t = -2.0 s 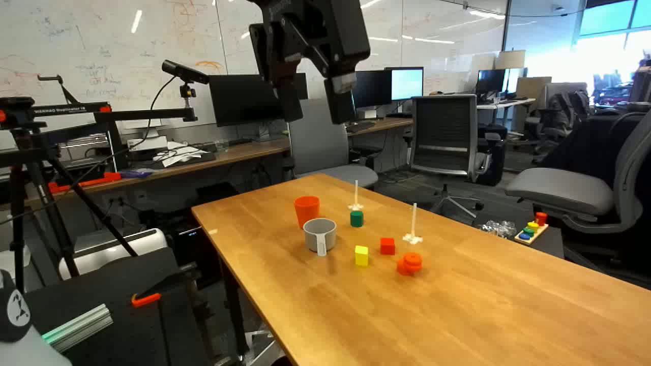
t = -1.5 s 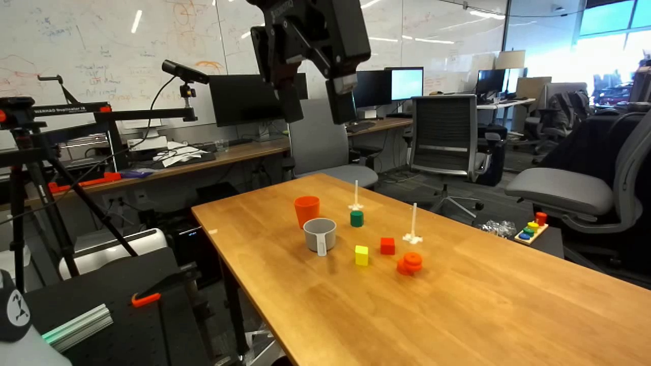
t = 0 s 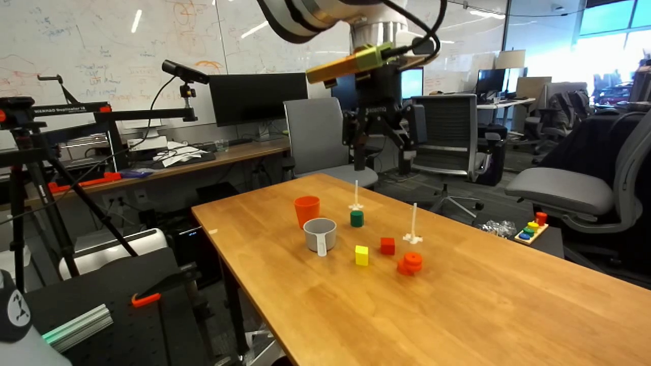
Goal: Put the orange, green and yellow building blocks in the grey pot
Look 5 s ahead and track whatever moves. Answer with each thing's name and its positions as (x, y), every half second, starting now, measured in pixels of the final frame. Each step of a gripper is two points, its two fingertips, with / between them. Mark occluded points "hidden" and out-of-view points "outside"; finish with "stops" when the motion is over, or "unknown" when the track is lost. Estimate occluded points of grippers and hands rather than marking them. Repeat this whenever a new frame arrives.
gripper: (404, 174)/(362, 171) (410, 218)/(372, 210) (400, 236)/(366, 229) (411, 234)/(375, 232) (407, 238)/(371, 239) (406, 238)/(370, 239) (404, 234)/(371, 236) (394, 240)/(362, 240) (400, 240)/(366, 239) (401, 250)/(366, 248) (397, 254)/(377, 253)

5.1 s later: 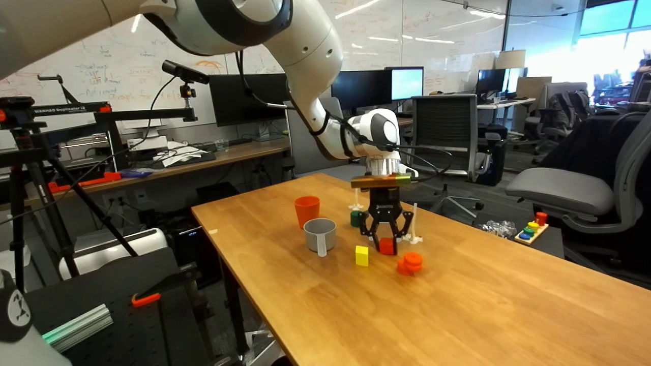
orange cube block: (387, 246) (372, 239) (351, 217) (334, 209) (317, 215) (318, 232) stops
gripper: (396, 253)/(380, 253) (385, 249)/(370, 249) (357, 221)/(344, 223) (342, 205)/(329, 206) (324, 219)/(310, 220) (331, 224)/(307, 225) (356, 222)/(323, 225) (374, 204)/(342, 208) (384, 206)/(354, 210) (375, 208)/(347, 210) (372, 213)/(344, 213)

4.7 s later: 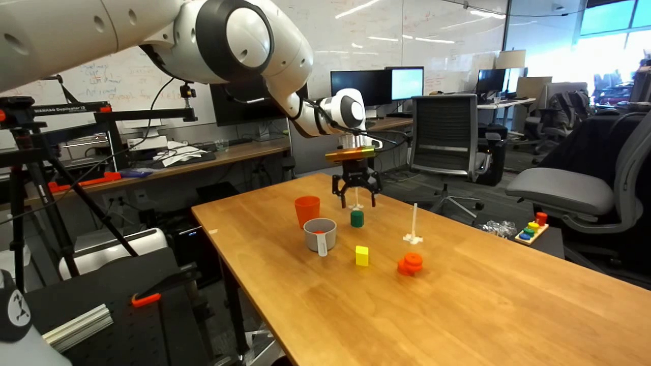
green cylinder block: (357, 219) (359, 216) (360, 214) (356, 212) (342, 211) (328, 210) (312, 211) (306, 212) (317, 219) (325, 226) (325, 227)
gripper: (374, 206)/(346, 208) (370, 218)/(344, 217) (364, 224)/(352, 222) (371, 208)/(359, 207) (357, 199)/(344, 198) (336, 213)/(323, 212) (321, 216)/(308, 214) (311, 218)/(298, 217) (325, 217)/(310, 216) (339, 214)/(308, 214) (358, 219)/(325, 218)

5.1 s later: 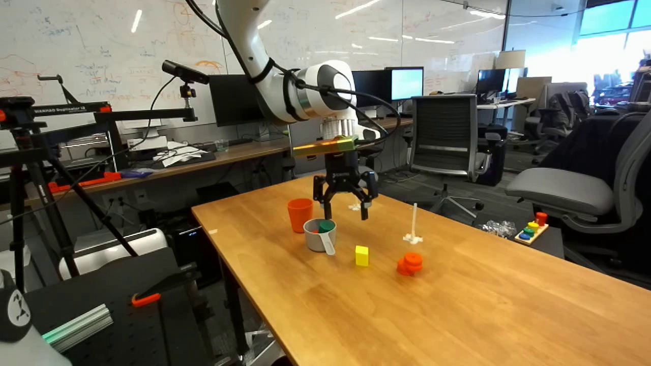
yellow cube block: (361, 256) (361, 256) (361, 256) (361, 256) (361, 256) (361, 256) (361, 256) (360, 256) (355, 248) (345, 226) (334, 205)
gripper: (364, 219)/(330, 219) (378, 216)/(342, 219) (390, 228)/(354, 231) (389, 240)/(354, 241) (377, 240)/(343, 238) (377, 245)/(343, 241) (379, 252)/(344, 247) (369, 262)/(351, 259) (366, 259)/(353, 257) (357, 223)/(345, 222) (342, 202)/(331, 202)

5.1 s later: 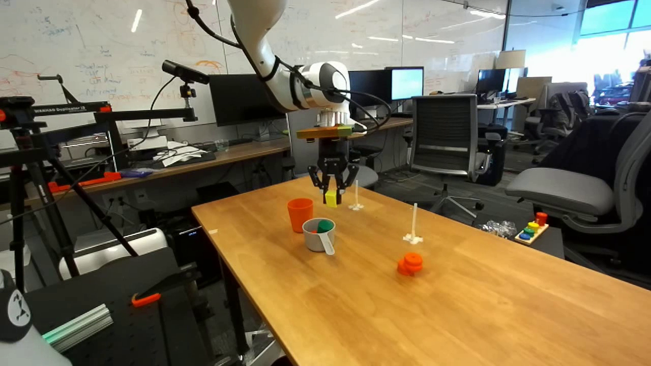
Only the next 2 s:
yellow cube block: (332, 199) (325, 205) (319, 211) (315, 218) (311, 225)
gripper: (339, 204)/(328, 204) (333, 212)/(322, 212) (327, 217)/(316, 216) (322, 217)/(312, 217) (329, 216)/(303, 215)

